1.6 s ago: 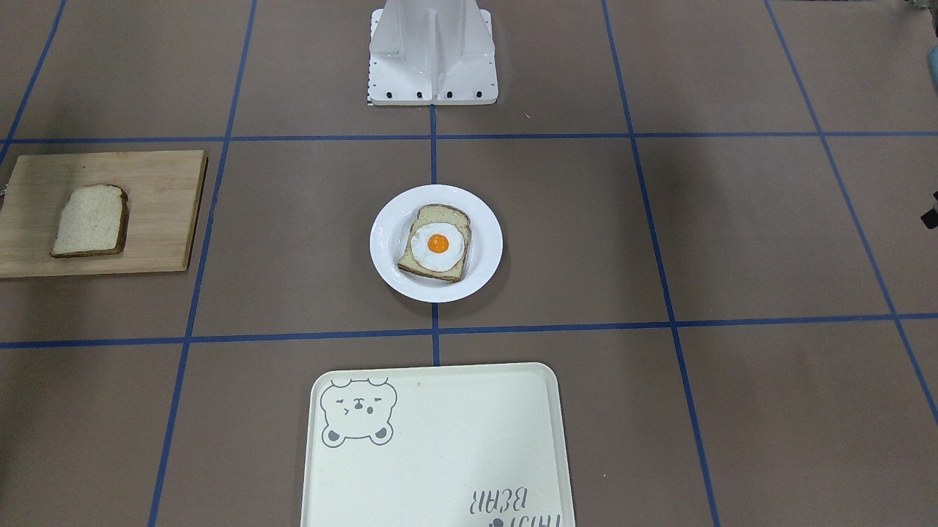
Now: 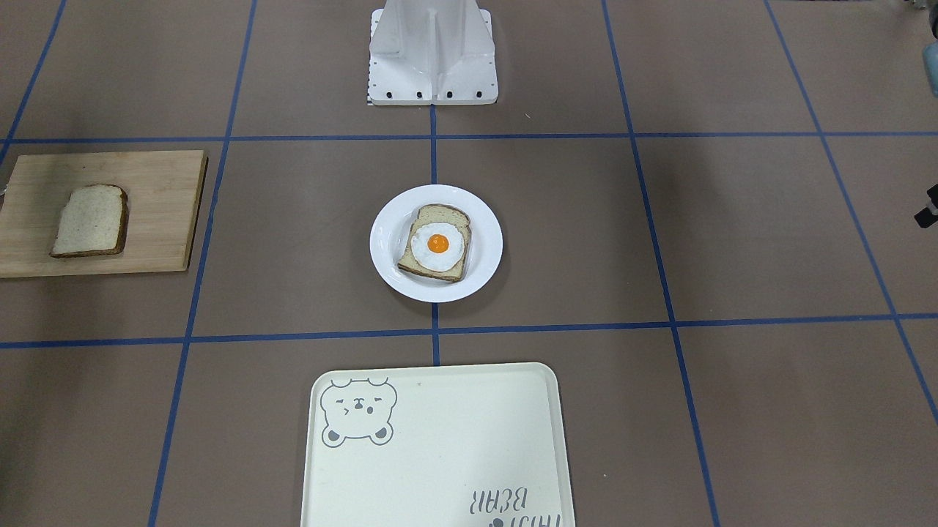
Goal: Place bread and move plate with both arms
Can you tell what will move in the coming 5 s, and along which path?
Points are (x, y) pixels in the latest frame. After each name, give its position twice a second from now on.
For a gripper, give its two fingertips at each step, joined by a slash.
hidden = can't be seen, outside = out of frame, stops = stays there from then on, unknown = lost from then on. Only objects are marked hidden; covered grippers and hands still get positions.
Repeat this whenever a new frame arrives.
robot's right gripper: outside (9, 238)/outside (79, 238)/(24, 252) (73, 227)/(25, 238) (80, 230)/(39, 239) (79, 233)/(41, 240) (71, 235)/(46, 239) (69, 236)/(49, 240) (68, 239)/(49, 242) (61, 241)/(59, 241) (63, 235)/(62, 235)

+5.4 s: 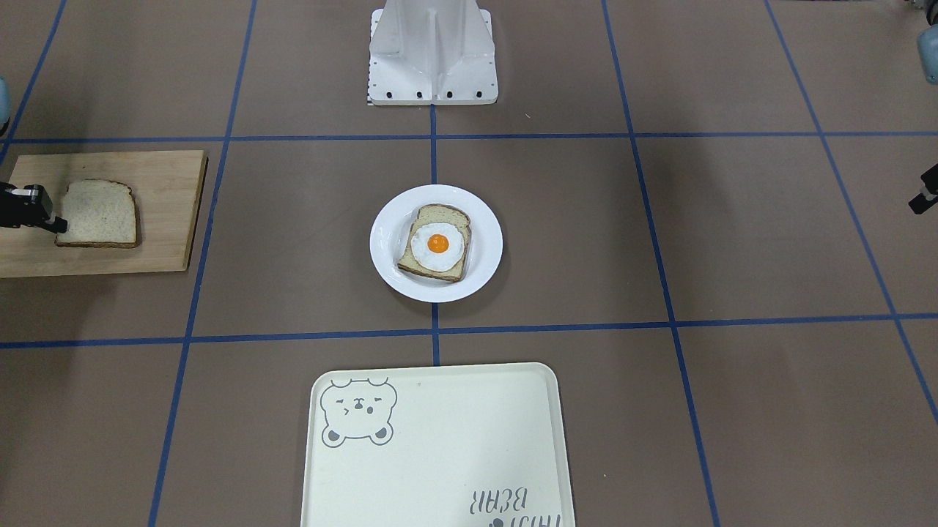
plain bread slice: (98, 214) (178, 216) (258, 218) (318, 220) (371, 221) (423, 223) (442, 228) (440, 233) stops
robot's left gripper: outside/(915, 210) outside/(914, 210) outside/(914, 210) outside/(914, 209) outside/(909, 205) outside/(909, 204) outside/(909, 204) outside/(908, 204) outside/(906, 205) (900, 211)/(856, 199) (793, 216)/(755, 205)
robot's right gripper: (63, 228)/(62, 228) (94, 227)/(93, 228) (200, 232)/(198, 233) (361, 218)/(360, 218) (416, 211)/(415, 211) (417, 217)/(416, 216) (415, 233)/(414, 232) (409, 240)/(408, 240) (412, 246)/(393, 243) (341, 272)/(300, 268) (215, 316)/(162, 316)

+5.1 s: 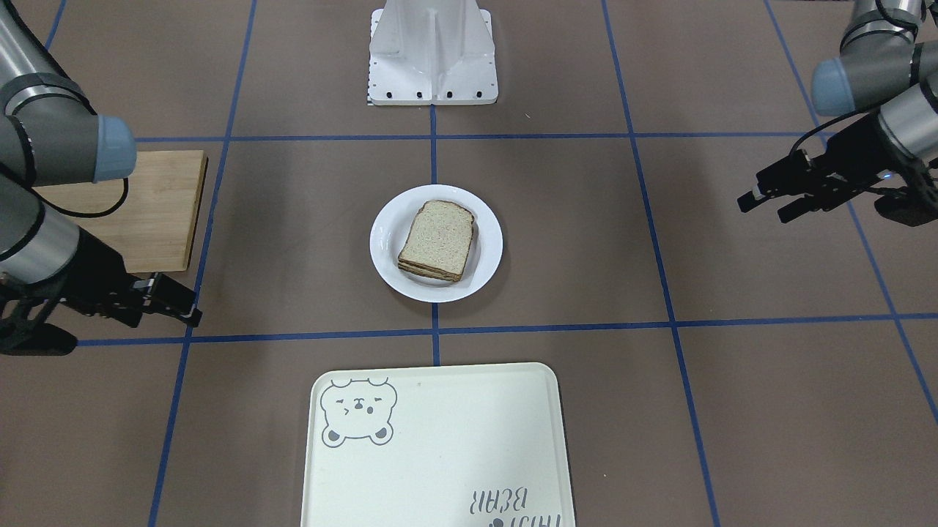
plain bread slice: (438, 239) (438, 239) (438, 239) (438, 239) (438, 239) (438, 239) (438, 239) (438, 239) (433, 239) (424, 240) (417, 268)
round white plate: (437, 243) (437, 243) (437, 243) (437, 243) (437, 243) (437, 243) (437, 243) (437, 243) (432, 243) (424, 244) (416, 272)
bread slice with fried egg: (435, 243) (435, 243) (435, 243) (435, 243) (435, 243) (435, 243) (435, 243) (435, 243) (430, 243) (422, 243) (416, 270)
robot's left gripper: (777, 219)/(740, 208) (656, 244)/(620, 235) (572, 229)/(550, 223) (532, 216)/(513, 212) (515, 208)/(494, 204) (499, 214)/(484, 212) (491, 217)/(479, 216) (482, 218)/(473, 218) (479, 219)/(473, 218) (474, 214)/(472, 214) (454, 223)/(453, 222)
robot's right gripper: (195, 320)/(139, 321) (105, 313)/(40, 317) (77, 289)/(14, 293) (69, 281)/(8, 285) stops

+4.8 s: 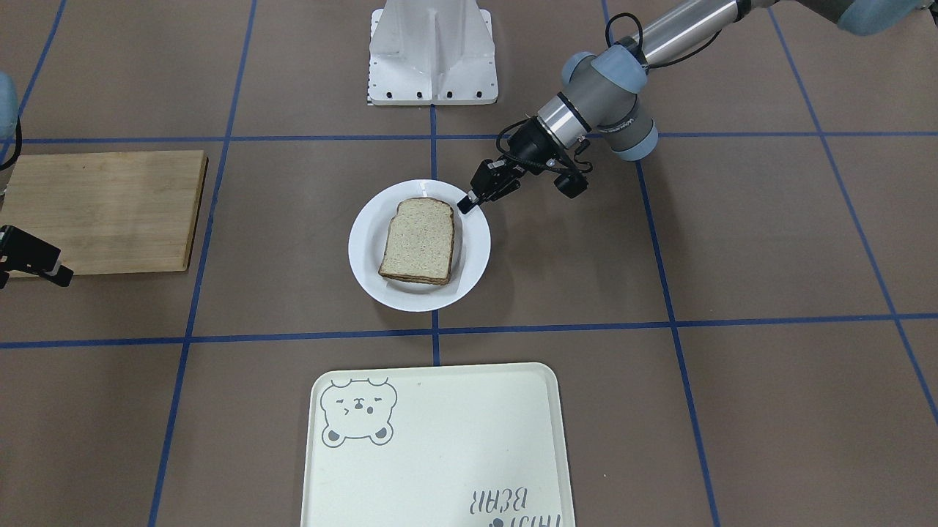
plain bread slice: (419, 240) (413, 309) (440, 395) (470, 470) (482, 477) stops
round white plate: (419, 244) (411, 313) (440, 393) (470, 463) (482, 470) stops
bread slice with fried egg: (418, 243) (413, 310) (441, 392) (471, 463) (482, 470) stops
robot's left gripper: (462, 212)/(461, 211) (445, 260)/(444, 260) (455, 343)/(455, 344) (474, 400)/(474, 401) (482, 407)/(482, 409) (479, 392)/(477, 408) (498, 350)/(493, 365) (578, 337)/(555, 350) (729, 339)/(684, 346) (899, 312)/(839, 307) outside/(891, 251)
robot's right gripper: (66, 280)/(6, 282) (66, 278)/(6, 281) (66, 276)/(6, 279) (68, 276)/(8, 279) (70, 276)/(10, 280) (74, 277)/(14, 281) (75, 274)/(15, 279) (43, 276)/outside (20, 277)/outside outside outside

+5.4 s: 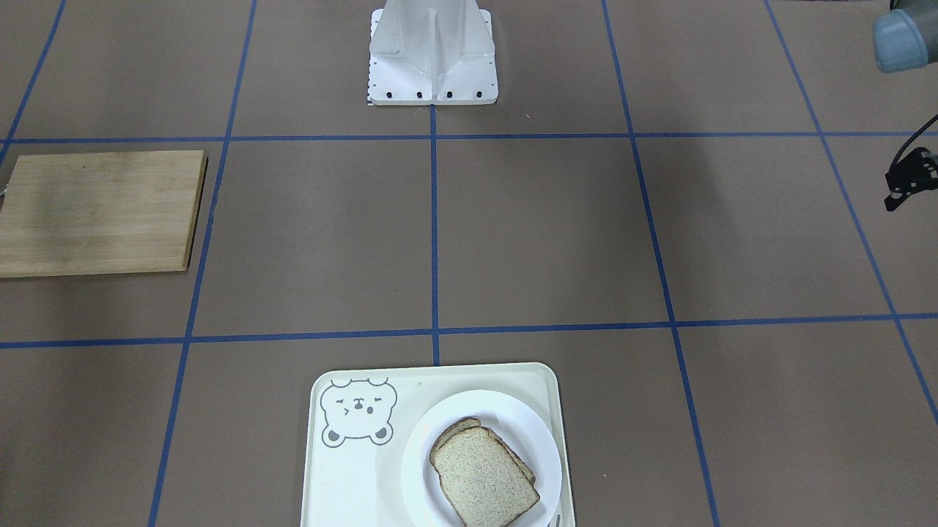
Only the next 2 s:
robot's left gripper: outside/(890, 207) (918, 190)/(863, 180) (913, 188)/(861, 176) (912, 184)/(860, 171) (912, 175)/(861, 167)

